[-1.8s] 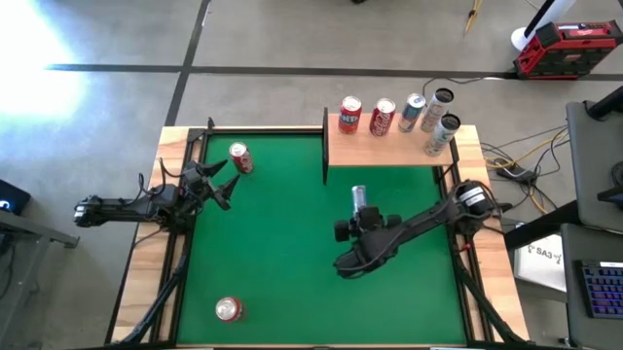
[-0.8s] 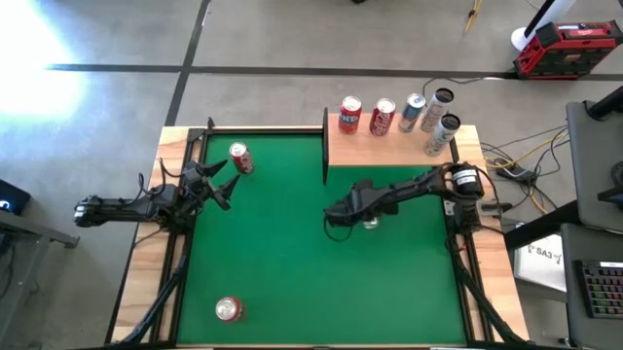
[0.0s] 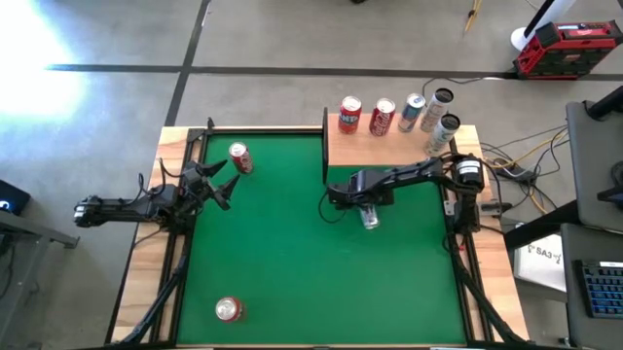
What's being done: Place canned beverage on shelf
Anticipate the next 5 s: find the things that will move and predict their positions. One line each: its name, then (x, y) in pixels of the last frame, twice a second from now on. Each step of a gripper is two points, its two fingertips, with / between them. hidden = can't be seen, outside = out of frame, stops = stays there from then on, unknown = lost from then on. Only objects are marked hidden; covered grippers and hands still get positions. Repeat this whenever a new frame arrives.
slim blue and silver can: (366, 209) (358, 205) (350, 203) (346, 206) (345, 213) (348, 217) (352, 221) (352, 222) (352, 222) hidden hidden
robot's right gripper: (351, 201)/(368, 199) (347, 199)/(359, 198) (341, 196)/(354, 193) (337, 203)/(350, 199) (337, 209)/(350, 205) (334, 214)/(354, 206) (340, 217)/(361, 211) (343, 218)/(364, 217) (340, 221)/(361, 222) (344, 221)/(358, 222) (344, 235)/(353, 222)

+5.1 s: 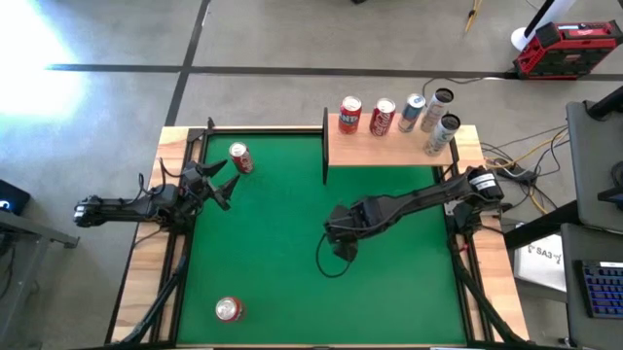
slim blue and silver can: hidden hidden hidden (338, 237) (337, 237) (331, 236) (325, 230) (320, 221) (323, 216) (328, 214) (329, 213)
robot's right gripper: (344, 238)/(351, 224) (333, 248)/(330, 232) (341, 262)/(329, 250) (335, 261)/(325, 247) (336, 261)/(324, 244) (335, 258)/(327, 233) (331, 252)/(346, 233) (327, 245)/(352, 240) (323, 225)/(345, 212) (317, 221)/(335, 206) (314, 216)/(330, 201)

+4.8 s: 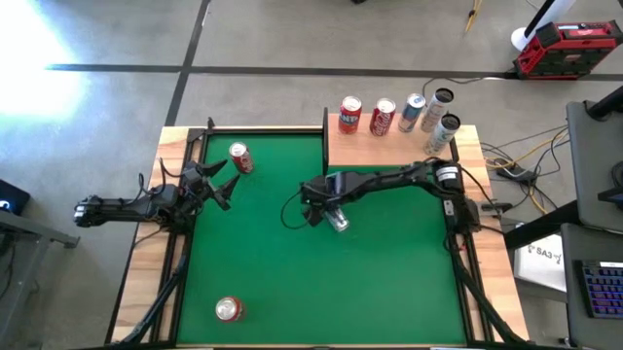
slim blue and silver can: (332, 214) (324, 212) (315, 210) (309, 210) (310, 210) (305, 212) (301, 215) (301, 216) (305, 217) stops
robot's right gripper: (313, 212)/(330, 197) (313, 213)/(322, 205) (306, 211)/(316, 203) (296, 205)/(311, 197) (290, 204)/(301, 198) (289, 206)/(296, 202) (285, 212)/(290, 207) (284, 215)/(290, 210) (282, 219)/(295, 208) (281, 221)/(300, 205) (292, 223)/(309, 205)

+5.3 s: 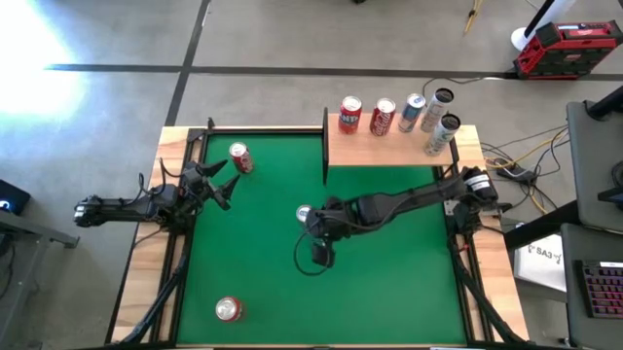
robot's right gripper: (308, 246)/(314, 223) (312, 237)/(311, 213) (310, 229)/(306, 205) (305, 225)/(300, 201) (303, 224)/(299, 201) (304, 226)/(301, 204) (302, 221)/(302, 207) (311, 210)/(323, 200) (333, 208)/(348, 204) (347, 203)/(364, 205) (358, 206)/(374, 212)

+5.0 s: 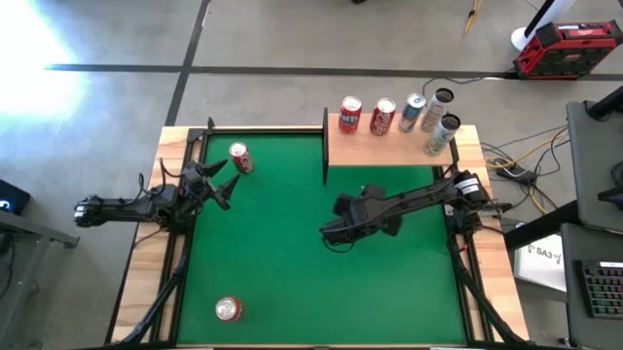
robot's right gripper: (358, 206)/(374, 212) (363, 208)/(379, 215) (360, 210)/(379, 214) (355, 214)/(377, 213) (356, 219)/(377, 215) (356, 221)/(377, 216) (361, 224)/(382, 219) (363, 235)/(384, 226) stops

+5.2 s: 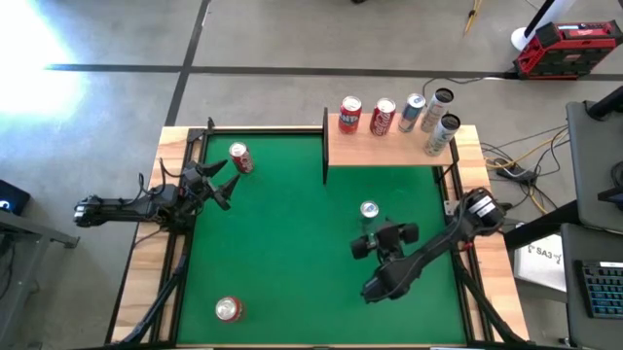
slim blue and silver can: (367, 215) (367, 215) (367, 215) (368, 213) (368, 212) (365, 211) (367, 203) (385, 181) (403, 159) (406, 152) (410, 145)
robot's right gripper: (363, 226)/(384, 220) (364, 227)/(382, 217) (364, 226)/(380, 214) (362, 214)/(378, 204) (356, 210)/(373, 202) (357, 208)/(369, 204) (355, 206)/(368, 203) (371, 182)/(385, 180) (393, 156)/(408, 156) (402, 144)/(418, 145) (406, 136)/(423, 139)

